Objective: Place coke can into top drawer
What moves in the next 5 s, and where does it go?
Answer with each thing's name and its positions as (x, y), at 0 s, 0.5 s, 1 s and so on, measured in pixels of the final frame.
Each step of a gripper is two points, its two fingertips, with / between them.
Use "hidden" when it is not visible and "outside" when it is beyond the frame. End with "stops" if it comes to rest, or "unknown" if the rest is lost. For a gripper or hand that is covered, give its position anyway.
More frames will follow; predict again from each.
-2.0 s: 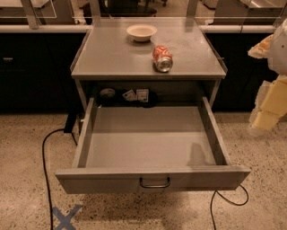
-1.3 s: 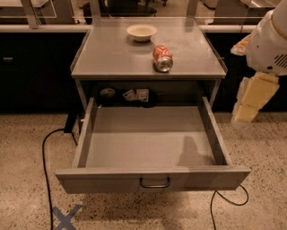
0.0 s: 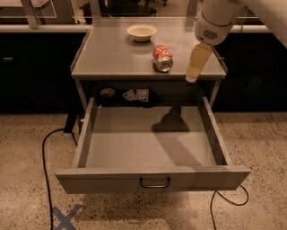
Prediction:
robot gripper: (190, 81)/(194, 40) (173, 68)/(178, 34) (157, 53)/(160, 26) (154, 53)/(160, 27) (152, 53)/(162, 29) (149, 54)/(160, 31) (145, 55)/(158, 32) (138, 55)/(152, 32) (133, 57)/(152, 35) (134, 63)/(156, 43) (137, 66)/(157, 49)

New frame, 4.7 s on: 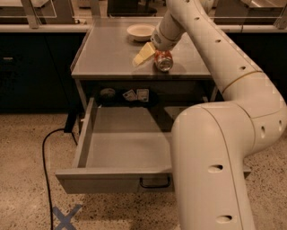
red coke can: (163, 58) (160, 60) (158, 61) (157, 61) (157, 60) (152, 71) (148, 77) (149, 77) (152, 89) (153, 102) (152, 111)
robot gripper: (135, 65)/(158, 46) (138, 66)/(156, 50) (142, 67)/(155, 54) (145, 66)/(154, 56) (144, 62)/(153, 53) (139, 73)/(148, 64) (136, 79)/(144, 69) (136, 80)/(145, 70) (139, 91)/(147, 81) (140, 104)/(148, 95) (139, 113)/(148, 104)

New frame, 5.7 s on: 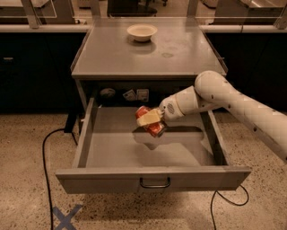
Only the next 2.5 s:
red coke can: (151, 121) (152, 129) (152, 134) (152, 137) stops
robot gripper: (138, 124)/(147, 115) (139, 132)/(149, 123) (139, 136)/(149, 128) (139, 138)/(148, 130) stops

